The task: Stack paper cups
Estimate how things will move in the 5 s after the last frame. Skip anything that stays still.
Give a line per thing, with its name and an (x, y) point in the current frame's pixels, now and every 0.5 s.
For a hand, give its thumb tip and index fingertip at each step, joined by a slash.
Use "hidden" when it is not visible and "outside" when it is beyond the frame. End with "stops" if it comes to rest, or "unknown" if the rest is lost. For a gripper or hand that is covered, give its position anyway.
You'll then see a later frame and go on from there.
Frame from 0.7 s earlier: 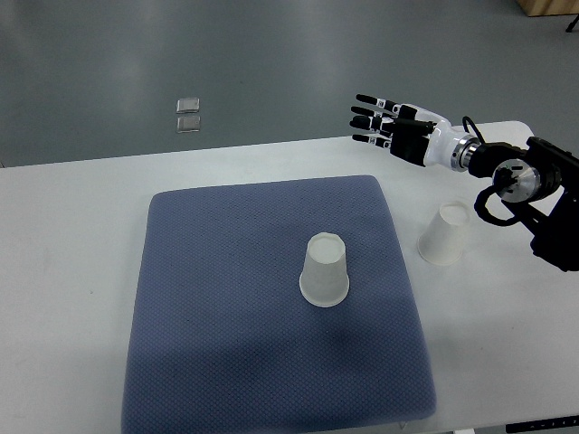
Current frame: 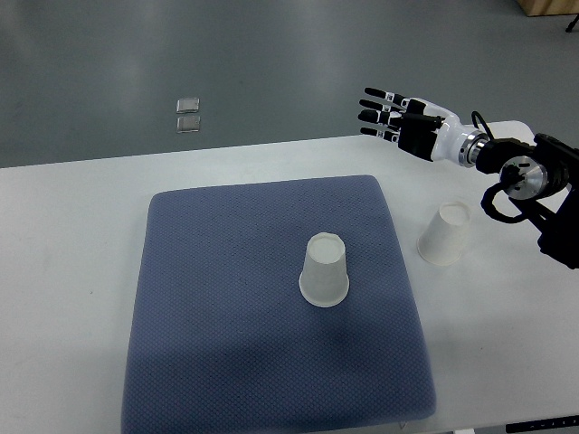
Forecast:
white paper cup: (444, 234) (444, 234) (444, 234) (444, 234) (444, 234) (444, 234) (444, 234) (444, 234) (444, 231) (437, 199) (401, 180)
black and white robot hand: (375, 117)/(365, 90) (415, 134)/(400, 95) (455, 152)/(436, 100) (471, 194)/(437, 139) (473, 233)/(436, 184) (467, 241)/(432, 192) (459, 242)/(425, 194) (453, 243)/(423, 209) (451, 240)/(429, 215) (445, 207)/(422, 184) (415, 187)/(381, 163)

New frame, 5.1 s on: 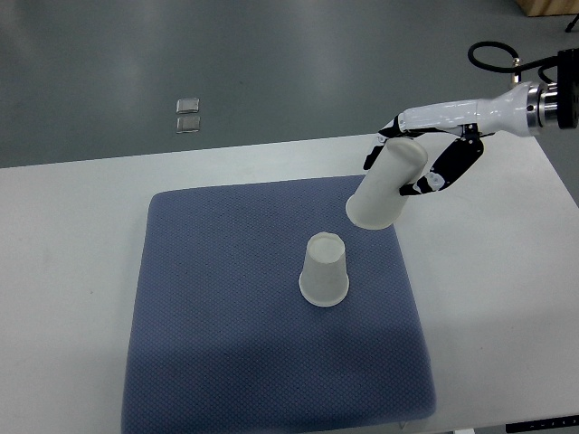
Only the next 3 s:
white paper cup: (385, 184) (363, 205) (345, 218) (337, 221) (332, 226) (328, 237) (326, 255)
black and white robot hand: (401, 192)/(365, 168) (377, 212)/(341, 190) (359, 225)/(324, 204) (351, 228)/(316, 208) (347, 233)/(311, 212) (346, 221)/(310, 189) (350, 180)/(317, 125)

